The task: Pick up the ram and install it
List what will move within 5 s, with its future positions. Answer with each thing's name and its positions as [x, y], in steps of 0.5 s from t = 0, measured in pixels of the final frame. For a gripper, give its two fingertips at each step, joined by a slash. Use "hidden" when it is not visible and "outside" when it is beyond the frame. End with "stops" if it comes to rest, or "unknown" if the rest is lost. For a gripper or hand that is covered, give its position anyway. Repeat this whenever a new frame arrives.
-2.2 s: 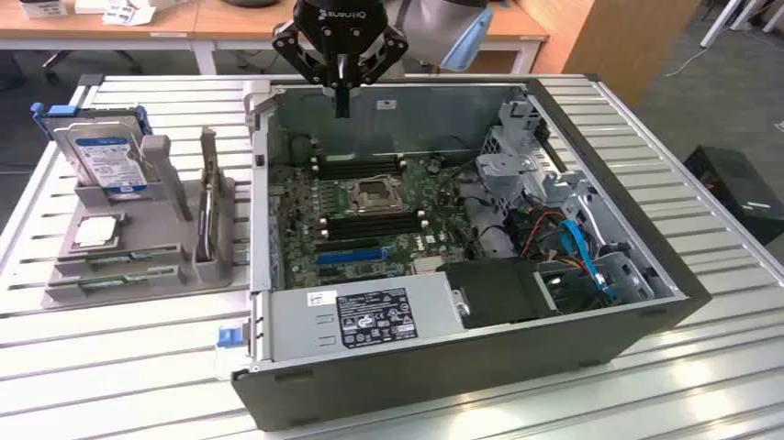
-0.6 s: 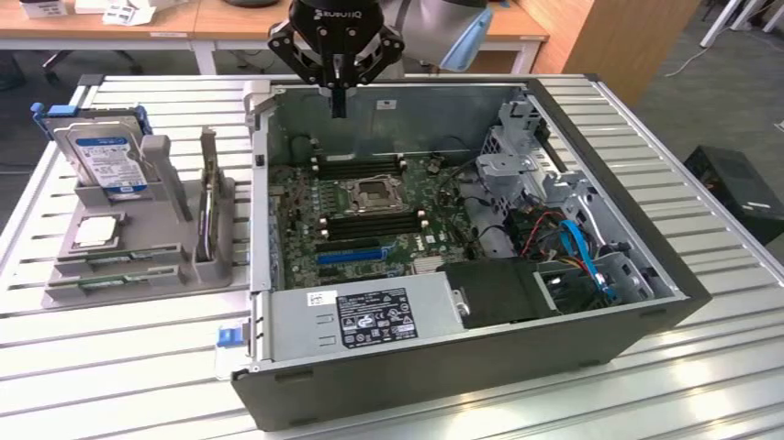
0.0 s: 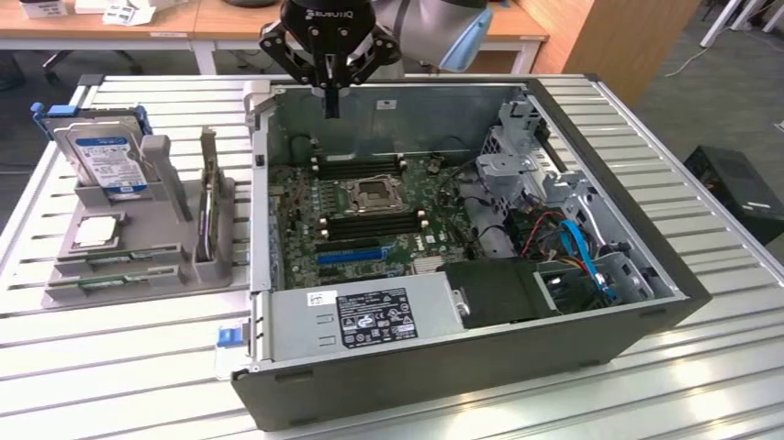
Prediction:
black two-finger gripper: [328, 117]/[336, 117] [320, 117]/[328, 117] [313, 118]/[321, 118] [306, 119]/[314, 119] [297, 119]/[305, 119] [289, 119]/[297, 119] [281, 119]/[288, 119] [271, 120]/[278, 120] [261, 120]/[268, 120] [251, 120]/[258, 120] [241, 121]/[248, 121]

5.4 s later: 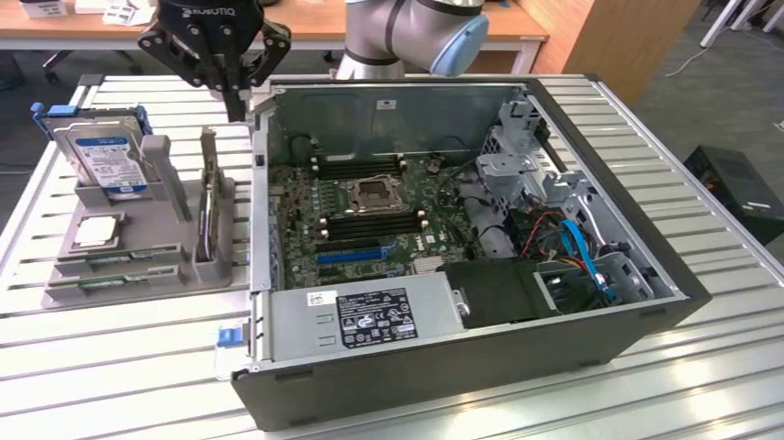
black two-finger gripper: [233, 121]/[240, 121] [221, 122]/[229, 122] [210, 122]/[218, 122] [199, 123]/[207, 123] [188, 124]/[196, 124] [176, 124]/[185, 124] [165, 125]/[174, 125] [153, 125]/[162, 125] [142, 126]/[150, 126] [130, 127]/[138, 127] [118, 128]/[126, 128]

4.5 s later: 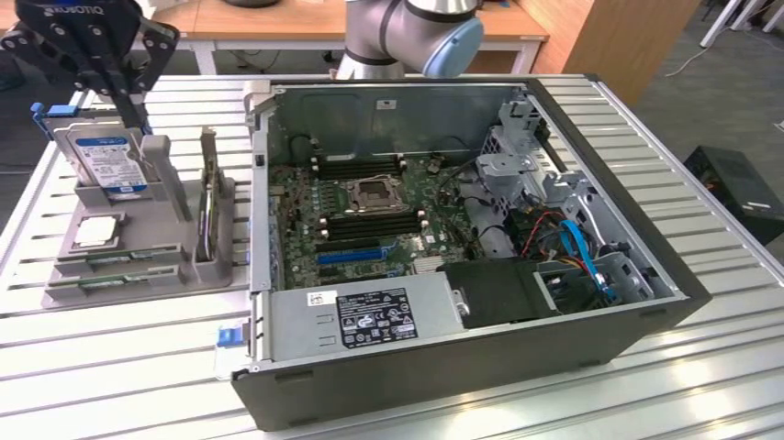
black two-finger gripper: [130, 127]/[138, 127] [118, 128]/[126, 128] [105, 129]/[114, 129] [93, 130]/[102, 130] [80, 130]/[89, 130] [67, 131]/[76, 131] [54, 132]/[64, 132] [46, 132]/[56, 132] [39, 133]/[49, 133] [32, 133]/[42, 133] [28, 133]/[38, 133]

